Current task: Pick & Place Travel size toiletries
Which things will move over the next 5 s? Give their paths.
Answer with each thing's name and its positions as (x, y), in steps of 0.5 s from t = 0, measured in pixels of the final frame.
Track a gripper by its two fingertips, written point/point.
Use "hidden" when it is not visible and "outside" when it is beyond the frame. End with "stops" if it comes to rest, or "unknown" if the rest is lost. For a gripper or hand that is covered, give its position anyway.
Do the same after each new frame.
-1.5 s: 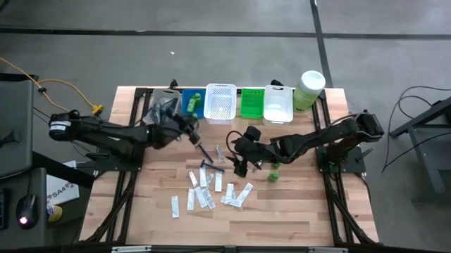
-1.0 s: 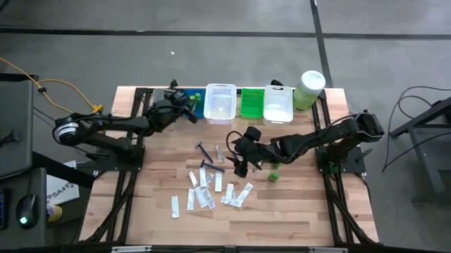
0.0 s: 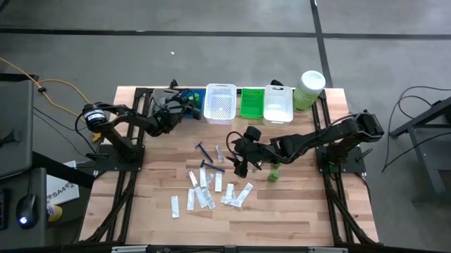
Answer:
robot's left gripper: (192, 98)/(195, 99) (193, 100)/(198, 102) (194, 99)/(201, 103) (194, 100)/(201, 104) (201, 118)/(204, 123) (203, 133)/(205, 139) stops
robot's right gripper: (227, 156)/(232, 143) (227, 157)/(232, 143) (227, 157)/(232, 143) (229, 158)/(235, 144) (241, 159)/(246, 145) (259, 160)/(266, 147) (270, 172)/(277, 161) (277, 163)/(287, 154) (286, 168)/(296, 160) (278, 168)/(287, 160) (274, 165)/(281, 156)

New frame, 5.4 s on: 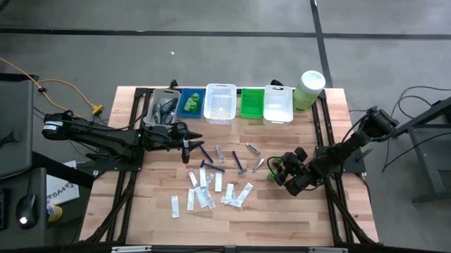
small green bottle: (277, 163) (277, 156) (267, 151) (241, 153) (226, 153) (220, 152) (216, 153) (215, 149) (206, 134) (197, 119) (190, 103)
robot's left gripper: (203, 136)/(204, 142) (203, 136)/(204, 142) (203, 136)/(205, 142) (212, 141)/(212, 150) (221, 143)/(221, 157) (221, 144)/(221, 157) (221, 146)/(221, 158) (221, 151)/(221, 155) (219, 147)/(219, 151) (202, 113)/(204, 116) (186, 90)/(189, 92)
robot's right gripper: (273, 162)/(278, 157) (275, 162)/(277, 159) (262, 151)/(263, 148) (234, 158)/(235, 155) (218, 160)/(219, 157) (215, 157)/(215, 153) (210, 158)/(210, 154) (211, 158)/(211, 154) (216, 158)/(218, 146) (225, 153)/(229, 141) (225, 155)/(229, 143)

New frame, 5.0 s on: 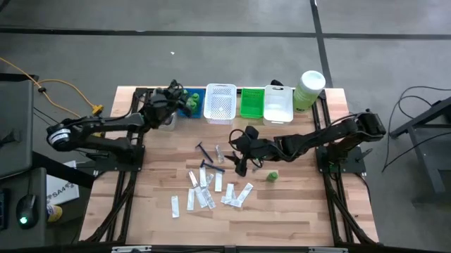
robot's left gripper: (186, 90)/(189, 92) (188, 89)/(192, 90) (191, 91)/(197, 93) (193, 92)/(198, 95) (190, 91)/(195, 94) (188, 105)/(192, 110) (190, 131)/(192, 137) (188, 145)/(190, 152) (189, 150)/(191, 157) stops
robot's right gripper: (225, 155)/(229, 143) (224, 155)/(228, 143) (224, 155)/(228, 143) (224, 155)/(228, 143) (231, 158)/(236, 145) (252, 160)/(258, 148) (276, 177)/(282, 165) (278, 190)/(284, 179) (276, 186)/(281, 176) (269, 182)/(274, 172) (267, 181)/(270, 174)

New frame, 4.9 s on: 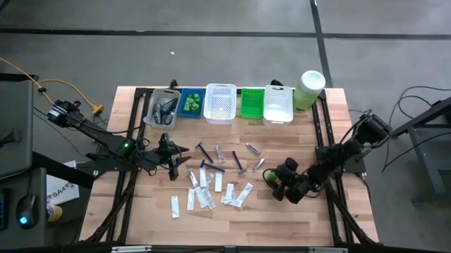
small green bottle: (272, 176) (255, 170) (237, 164) (221, 160) (209, 163) (204, 161) (202, 159) (201, 159) (200, 158) (197, 146) (185, 119)
robot's left gripper: (190, 150)/(192, 157) (190, 150)/(192, 157) (191, 148)/(193, 155) (206, 144)/(208, 156) (209, 150)/(209, 163) (208, 153)/(208, 166) (209, 153)/(209, 165) (209, 157)/(209, 163) (209, 159)/(209, 164) (205, 140)/(207, 144) (191, 113)/(194, 115)
robot's right gripper: (266, 182)/(270, 172) (266, 181)/(267, 178) (243, 172)/(243, 168) (211, 167)/(211, 164) (203, 172)/(203, 169) (207, 167)/(207, 163) (200, 166)/(200, 163) (200, 167)/(200, 163) (201, 168)/(201, 162) (210, 164)/(214, 148) (214, 164)/(219, 148)

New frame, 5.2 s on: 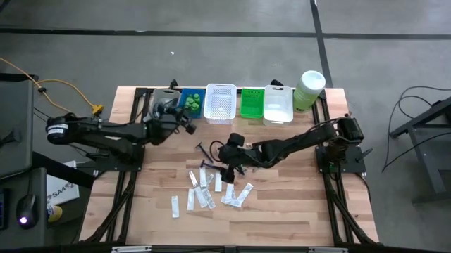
small green bottle: (178, 110) (178, 105) (181, 103) (185, 103) stops
robot's left gripper: (187, 106)/(190, 108) (181, 100)/(185, 102) (185, 97)/(188, 99) (186, 100)/(190, 101) (188, 102)/(193, 104) (188, 102)/(193, 104) (188, 105)/(192, 107) (189, 118)/(192, 122) (189, 134)/(191, 139) (187, 145)/(189, 151) (186, 146)/(187, 152)
robot's right gripper: (214, 165)/(219, 149) (214, 165)/(218, 149) (213, 165)/(217, 149) (213, 165)/(217, 149) (213, 165)/(217, 149) (213, 165)/(217, 149) (213, 165)/(217, 150) (213, 165)/(218, 150) (213, 167)/(219, 152) (210, 166)/(217, 152) (203, 152)/(212, 140)

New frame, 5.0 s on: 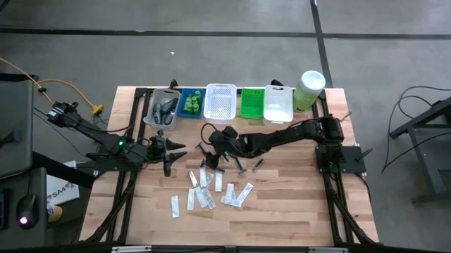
robot's right gripper: (203, 152)/(212, 140) (201, 150)/(210, 140) (200, 154)/(207, 147) (215, 151)/(222, 144) (238, 159)/(245, 152) (239, 165)/(246, 158) (238, 167)/(245, 160) (239, 169)/(246, 162) (241, 173)/(245, 169) (243, 171)/(244, 169) (242, 163)/(243, 162)

